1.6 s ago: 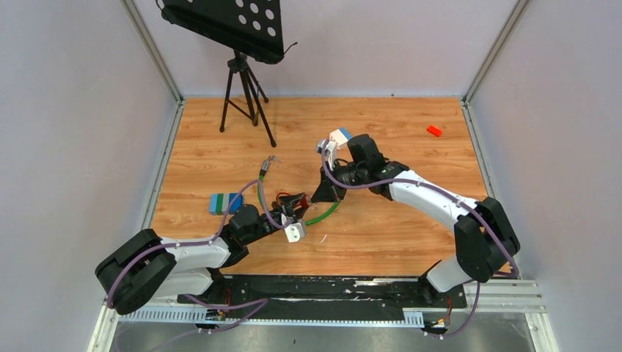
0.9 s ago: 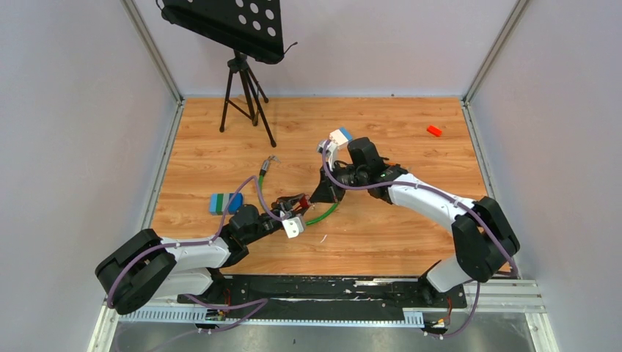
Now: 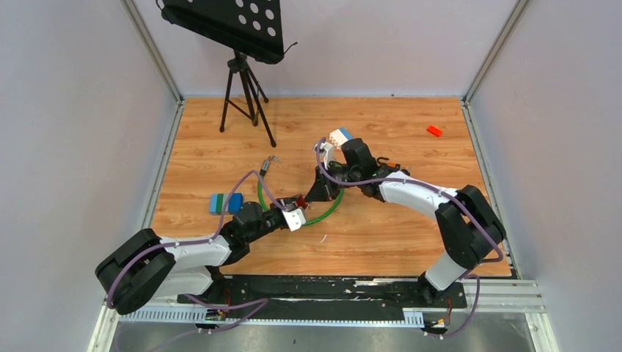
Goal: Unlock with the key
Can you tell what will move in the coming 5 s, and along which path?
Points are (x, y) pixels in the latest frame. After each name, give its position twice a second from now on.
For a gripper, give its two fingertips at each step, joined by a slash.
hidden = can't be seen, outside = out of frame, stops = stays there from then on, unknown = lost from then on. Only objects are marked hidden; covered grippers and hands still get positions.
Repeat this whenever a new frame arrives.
red cable padlock: (296, 202) (295, 201) (292, 195) (297, 189) (307, 189) (313, 201) (316, 210) (317, 211) (316, 208) (314, 201) (313, 196)
small silver key: (307, 203) (306, 201) (306, 199) (314, 192) (323, 190) (328, 205) (330, 215) (329, 215) (329, 211) (327, 203) (325, 197)
robot's left gripper: (303, 196)/(306, 205) (300, 197)/(304, 206) (301, 193)/(302, 200) (304, 187)/(306, 194) (312, 181)/(316, 191) (326, 203)/(326, 213) (325, 209)/(325, 220) (325, 210)/(325, 220) (325, 210)/(325, 221) (319, 199)/(320, 209) (317, 189)/(320, 199)
robot's right gripper: (305, 199)/(305, 199) (304, 200)/(304, 200) (304, 197)/(304, 198) (309, 191)/(312, 193) (338, 182)/(342, 172) (330, 207)/(330, 193) (331, 214)/(330, 205) (331, 222)/(329, 213) (328, 216)/(327, 214) (324, 202)/(324, 202) (328, 197)/(331, 190)

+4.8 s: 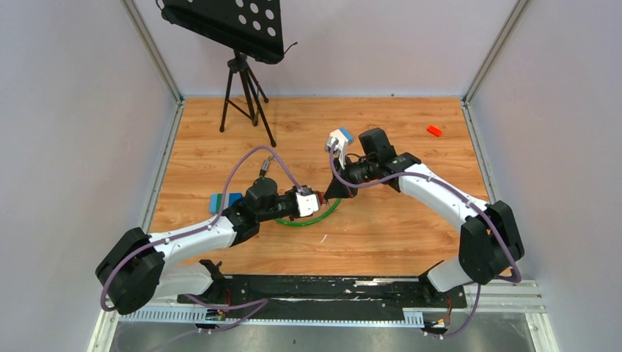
red cable padlock: (313, 197) (312, 193) (313, 193) (315, 193) (325, 190) (334, 199) (336, 203) hidden (330, 193) stops
robot's left gripper: (318, 193)/(320, 202) (317, 188)/(320, 198) (318, 190)/(321, 199) (317, 189)/(320, 198) (319, 178)/(321, 208) (327, 184)/(327, 206) (335, 203)/(335, 203) (324, 198)/(324, 198) (322, 192)/(322, 192) stops
robot's right gripper: (326, 195)/(326, 194) (328, 196)/(334, 183) (319, 195)/(325, 187) (316, 195)/(317, 194) (335, 189)/(336, 186) (342, 198)/(342, 194) (346, 202)/(346, 198) (345, 193)/(353, 174) (335, 195)/(338, 189) (334, 197)/(334, 194) (334, 199)/(334, 197)

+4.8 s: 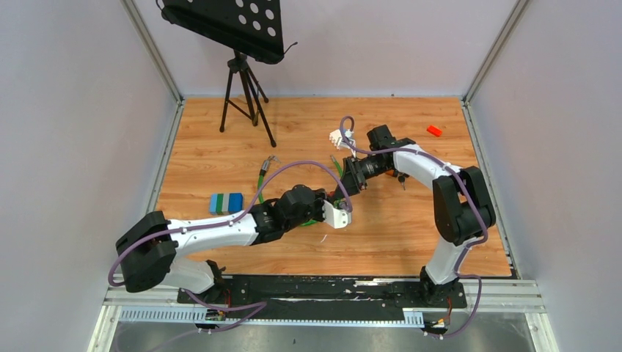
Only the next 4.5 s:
red cable padlock: (329, 196) (335, 192) (353, 175) (362, 173) (360, 176) stops
robot's left gripper: (324, 192)/(324, 192) (321, 192)/(321, 192) (312, 186)/(313, 201) (309, 183)/(310, 209) (310, 176)/(313, 204) (297, 162)/(306, 190) (238, 149)/(262, 166) (194, 147)/(226, 152) (201, 155)/(232, 163) (203, 158)/(234, 167)
robot's right gripper: (332, 198)/(332, 196) (339, 197)/(339, 195) (363, 180)/(367, 177) (381, 178)/(386, 174) (378, 189)/(384, 184) (377, 202)/(386, 193) (380, 175)/(402, 157) (398, 170)/(428, 158) (406, 171)/(439, 160) (408, 171)/(441, 159)

